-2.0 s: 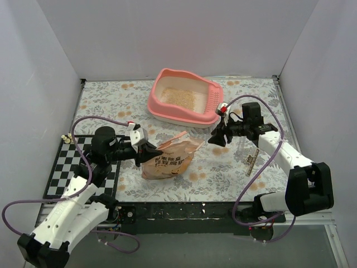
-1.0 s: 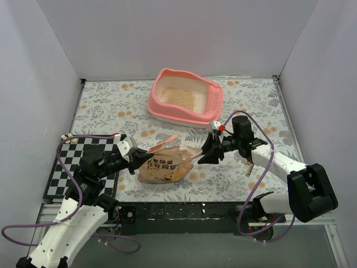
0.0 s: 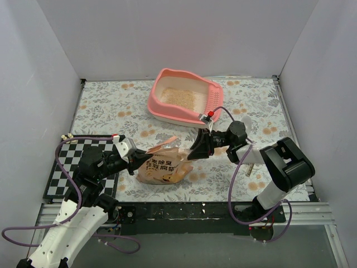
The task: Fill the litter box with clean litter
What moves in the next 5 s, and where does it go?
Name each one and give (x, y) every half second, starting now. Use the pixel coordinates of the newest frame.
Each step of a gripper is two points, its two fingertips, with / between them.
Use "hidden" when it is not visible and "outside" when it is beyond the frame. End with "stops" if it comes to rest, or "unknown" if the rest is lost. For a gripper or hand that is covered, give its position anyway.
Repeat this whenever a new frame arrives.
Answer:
peach cat litter bag: (165, 165) (168, 164) (171, 162) (174, 159) (177, 159) (178, 160) (178, 161) (178, 164) (176, 170) (179, 171) (180, 172)
robot's left gripper: (152, 153)/(153, 154) (152, 153)/(153, 154) (155, 146)/(156, 148) (157, 144)/(162, 155) (149, 144)/(157, 154) (160, 145)/(166, 155) (165, 152)/(165, 153) (162, 155)/(162, 156) (157, 164)/(157, 164) (154, 165)/(155, 165) (156, 166)/(159, 166)
robot's right gripper: (187, 157)/(185, 155) (184, 157)/(184, 157) (187, 151)/(187, 151) (196, 150)/(196, 150) (201, 149)/(201, 149) (201, 151)/(201, 151) (201, 152)/(201, 152) (201, 154)/(201, 154) (198, 163)/(198, 163) (203, 164)/(203, 164) (203, 164)/(203, 164)

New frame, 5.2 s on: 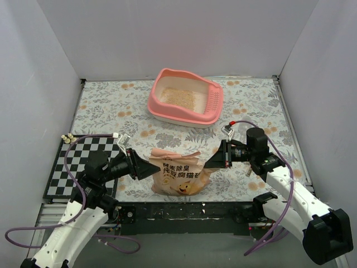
peach cat litter bag: (180, 173) (180, 173) (180, 173) (180, 172) (179, 175) (176, 177) (178, 180) (180, 178) stops
robot's left gripper: (157, 166)/(160, 168) (160, 160)/(163, 163) (161, 162)/(163, 164) (164, 162)/(164, 163) (161, 167)/(162, 166) (157, 178)/(158, 177) (157, 187)/(158, 186) (158, 184)/(158, 183) (157, 183)/(158, 182) (157, 183)/(158, 182) (157, 179)/(158, 178)
robot's right gripper: (203, 165)/(203, 165) (203, 165)/(203, 165) (203, 164)/(203, 164) (203, 164)/(203, 164) (204, 169)/(204, 169) (205, 180)/(205, 180) (205, 183)/(205, 183) (202, 159)/(203, 159) (181, 170)/(183, 164) (183, 186)/(182, 176) (185, 183)/(185, 183)

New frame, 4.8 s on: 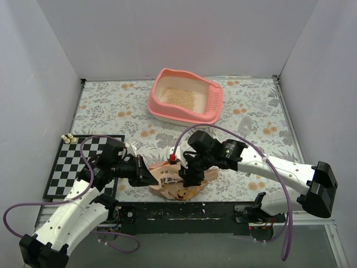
peach cat litter bag: (180, 179) (180, 177) (183, 175) (186, 173) (187, 173) (187, 174) (183, 168) (177, 162) stops
robot's left gripper: (158, 183)/(158, 182) (151, 157)/(154, 158) (161, 156)/(164, 160) (173, 160)/(179, 172) (179, 158)/(185, 173) (177, 169)/(178, 170) (173, 155)/(174, 157) (171, 160)/(172, 161) (169, 160)/(170, 161) stops
robot's right gripper: (183, 186)/(183, 178) (186, 182)/(186, 182) (188, 178)/(188, 178) (191, 171)/(191, 171) (191, 172)/(191, 172) (192, 171)/(192, 171) (187, 154)/(187, 154) (189, 158)/(191, 152) (200, 145)/(204, 132) (198, 158)/(197, 146) (194, 159)/(192, 147)

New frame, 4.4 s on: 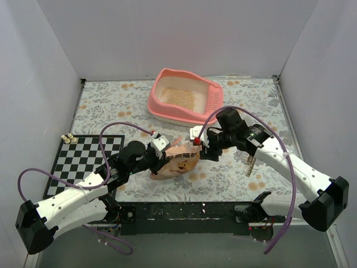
peach cat litter bag: (176, 161) (175, 161) (175, 161) (178, 162) (183, 163) stops
grey bag sealing clip: (252, 162) (252, 162) (252, 162) (252, 162) (252, 162) (252, 162) (252, 162) (252, 162) (252, 162) (252, 161) (251, 148)
robot's right gripper: (199, 158)/(198, 145) (194, 159)/(193, 147) (195, 158)/(194, 151) (194, 152)/(194, 152) (203, 159)/(203, 159) (216, 142)/(223, 136) (246, 152)/(257, 152) (246, 157)/(256, 159) (248, 159)/(252, 160) (251, 157)/(253, 158) (254, 154)/(254, 154)

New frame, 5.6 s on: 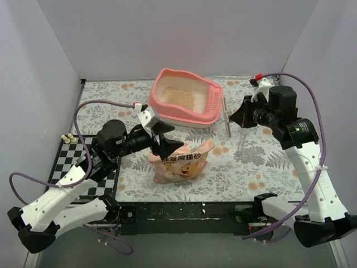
grey bag sealing clip: (226, 117) (206, 124) (202, 127) (195, 129) (190, 131) (186, 132) (186, 132) (185, 133) (186, 130) (191, 126) (198, 130)
robot's left gripper: (175, 128)/(184, 143) (198, 125)/(203, 133) (187, 114)/(190, 122) (187, 113)/(189, 117) (187, 117)/(187, 118) (182, 119)/(183, 121) (182, 119)/(183, 121) (182, 119)/(183, 121) (178, 118)/(181, 127) (170, 138)/(176, 149) (167, 152)/(173, 161)
robot's right gripper: (231, 117)/(231, 117) (213, 122)/(213, 122) (209, 126)/(209, 126) (201, 127)/(201, 127) (197, 129)/(197, 128) (201, 132)/(202, 125) (201, 137)/(198, 124) (192, 138)/(189, 125) (188, 131)/(188, 131) (198, 124)/(198, 124) (204, 130)/(204, 130)

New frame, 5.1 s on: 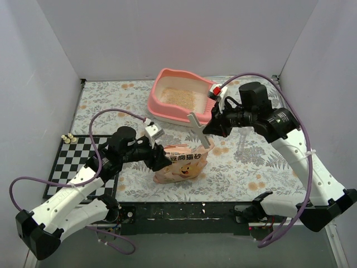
grey bag sealing clip: (199, 131) (195, 136) (187, 146) (184, 142) (185, 149) (188, 154) (188, 157) (187, 159) (184, 159) stops
robot's left gripper: (166, 154)/(172, 162) (165, 159)/(166, 161) (164, 158)/(165, 159) (164, 157)/(164, 158) (164, 157)/(164, 158) (164, 157)/(165, 158) (165, 157)/(165, 158) (164, 157)/(165, 158) (164, 157)/(165, 158) (163, 155)/(165, 157) (161, 131)/(175, 147)
robot's right gripper: (203, 130)/(203, 130) (200, 136)/(200, 136) (190, 145)/(190, 145) (186, 140)/(186, 140) (187, 146)/(187, 146) (191, 151)/(191, 151) (193, 155)/(193, 155) (192, 158)/(192, 158) (191, 163)/(191, 158) (195, 162)/(197, 144) (190, 132)/(204, 114)

